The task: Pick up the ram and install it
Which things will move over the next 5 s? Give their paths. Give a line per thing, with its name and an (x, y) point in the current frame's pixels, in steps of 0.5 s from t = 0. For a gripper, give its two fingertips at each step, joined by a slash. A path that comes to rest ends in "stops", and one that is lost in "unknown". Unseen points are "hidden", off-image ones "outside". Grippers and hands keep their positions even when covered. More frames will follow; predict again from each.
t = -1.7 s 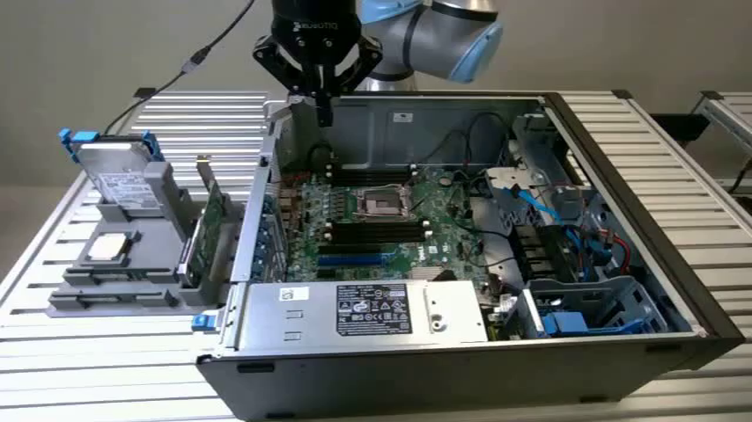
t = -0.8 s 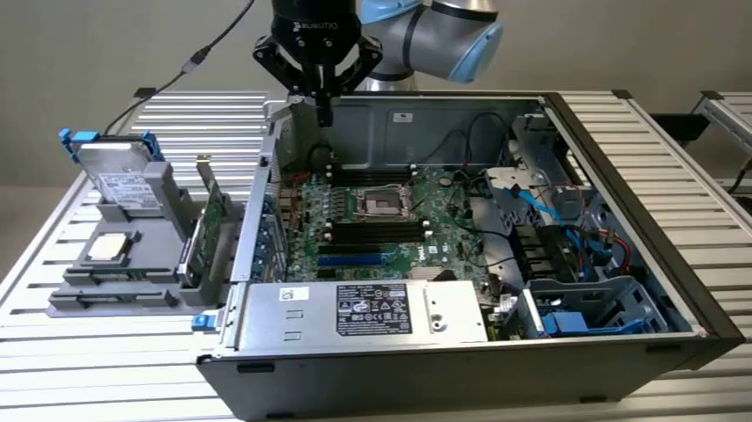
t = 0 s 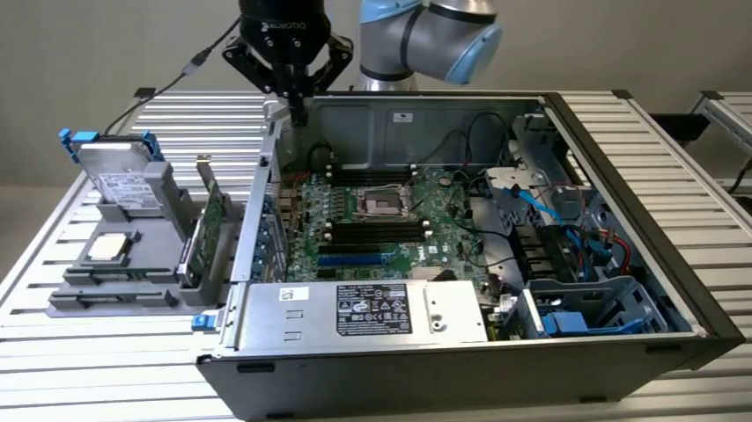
gripper: (300, 121)/(300, 121) (281, 121)/(280, 121) (261, 122)/(261, 122) (241, 124)/(241, 124) (221, 128)/(221, 128) (210, 131)/(209, 131) (204, 135)/(204, 135) (198, 141)/(198, 141) (190, 147)/(189, 147) (181, 153)/(180, 153) (170, 159)/(170, 159)

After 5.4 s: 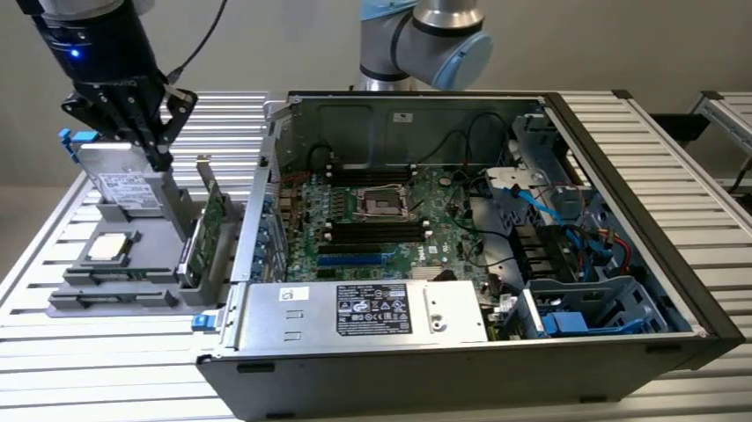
gripper: (164, 165)/(163, 165) (155, 173)/(155, 173) (145, 181)/(145, 181) (134, 188)/(134, 188) (123, 194)/(123, 194) (110, 201)/(110, 201) (95, 208)/(95, 208) (84, 216)/(84, 216) stops

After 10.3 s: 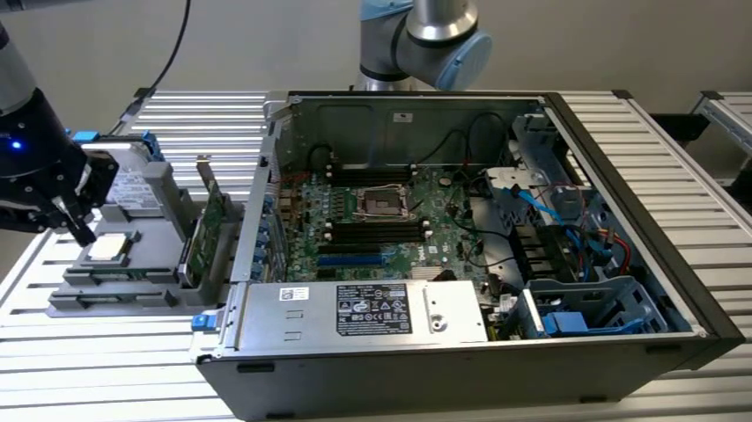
gripper: (85, 238)/(85, 238) (87, 242)/(87, 242) (89, 245)/(89, 245) (91, 249)/(91, 249) (93, 252)/(93, 252) (95, 255)/(95, 255) (97, 258)/(97, 258) (99, 261)/(99, 261) (100, 263)/(100, 264) (100, 263)/(98, 266) (103, 258)/(95, 272)

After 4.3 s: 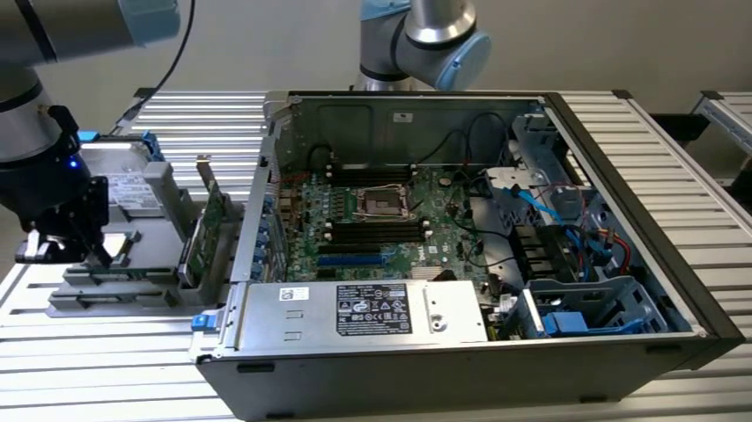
gripper: (100, 264)/(99, 265) (102, 259)/(96, 270) (102, 259)/(91, 277) (99, 264)/(89, 282) (98, 269)/(87, 287) (98, 273)/(89, 291) (100, 277)/(92, 296) (102, 282)/(95, 300) (105, 286)/(99, 304) (108, 289)/(101, 307) (110, 290)/(103, 308)

